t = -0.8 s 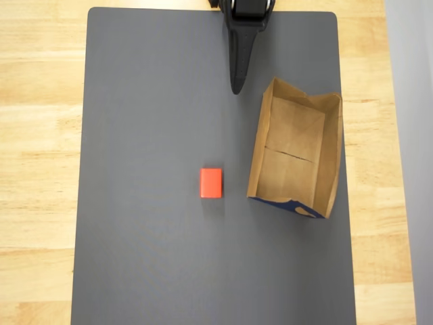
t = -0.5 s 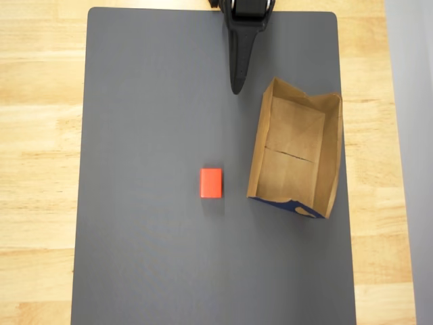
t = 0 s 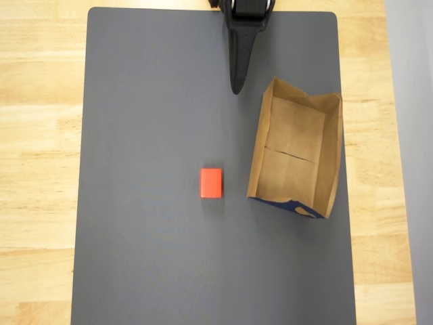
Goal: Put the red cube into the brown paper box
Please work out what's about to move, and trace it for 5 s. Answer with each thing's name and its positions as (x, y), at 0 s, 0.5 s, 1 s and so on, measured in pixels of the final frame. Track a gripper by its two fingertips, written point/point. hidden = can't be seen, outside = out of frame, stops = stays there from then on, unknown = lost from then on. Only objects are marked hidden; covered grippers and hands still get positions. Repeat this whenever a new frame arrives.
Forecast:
black robot gripper: (236, 93)/(235, 91) (236, 93)/(235, 91) (236, 93)/(235, 91) (236, 93)/(235, 91) (234, 95)/(234, 93) (232, 99)/(232, 96) (229, 102)/(229, 100) (217, 119)/(221, 99) (203, 156)/(210, 122) (197, 197)/(205, 152) (202, 210)/(208, 165)

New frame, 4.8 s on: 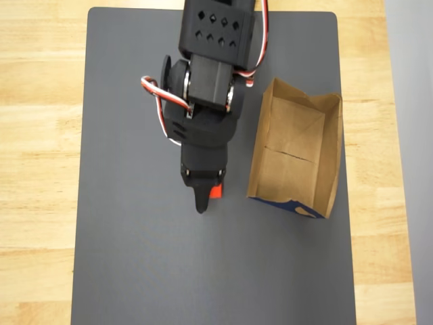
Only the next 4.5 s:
red cube: (211, 183) (211, 183) (210, 184) (254, 165) (289, 149) (294, 156) (309, 178) (310, 194) stops
black robot gripper: (201, 212)/(208, 164) (204, 207)/(209, 167) (208, 202)/(211, 170) (257, 179)/(246, 148) (296, 162)/(275, 132) (300, 165)/(278, 138) (295, 157)/(272, 134) (256, 127)/(251, 125) (240, 110)/(239, 111) (229, 97)/(229, 96)

